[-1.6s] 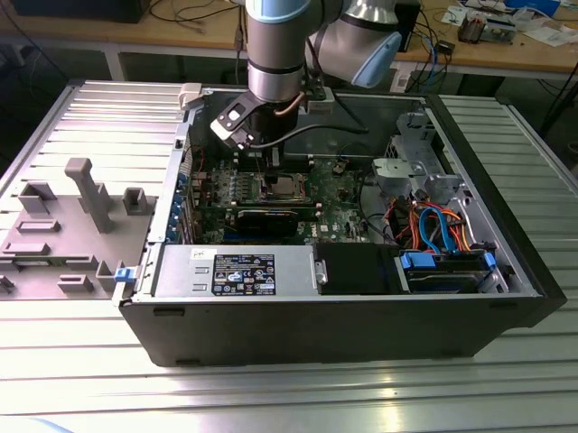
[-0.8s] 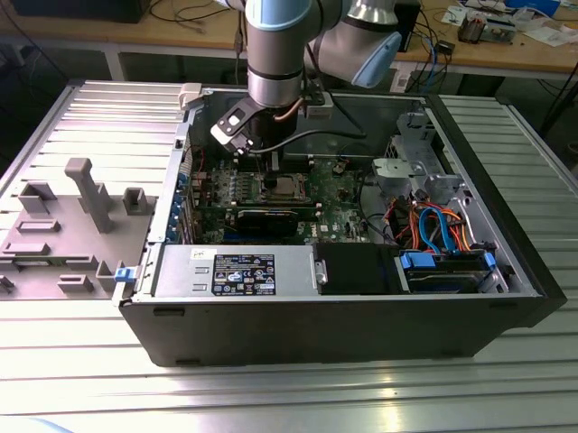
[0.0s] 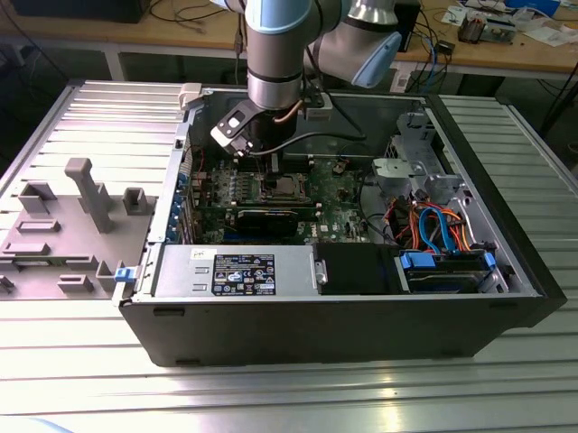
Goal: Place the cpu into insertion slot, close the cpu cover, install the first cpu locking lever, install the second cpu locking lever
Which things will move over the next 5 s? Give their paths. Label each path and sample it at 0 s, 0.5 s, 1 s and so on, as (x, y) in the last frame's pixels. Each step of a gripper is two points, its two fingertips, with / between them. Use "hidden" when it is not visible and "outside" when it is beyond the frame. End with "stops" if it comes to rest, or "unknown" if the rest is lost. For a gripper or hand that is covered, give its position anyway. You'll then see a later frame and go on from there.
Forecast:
gripper: (270, 187)/(270, 187) (270, 187)/(270, 186) (271, 184)/(271, 184) (276, 184)/(276, 184) (280, 184)/(280, 184) (280, 184)/(280, 184) (280, 184)/(280, 184) (280, 183)/(280, 183) (280, 181)/(280, 181) stops

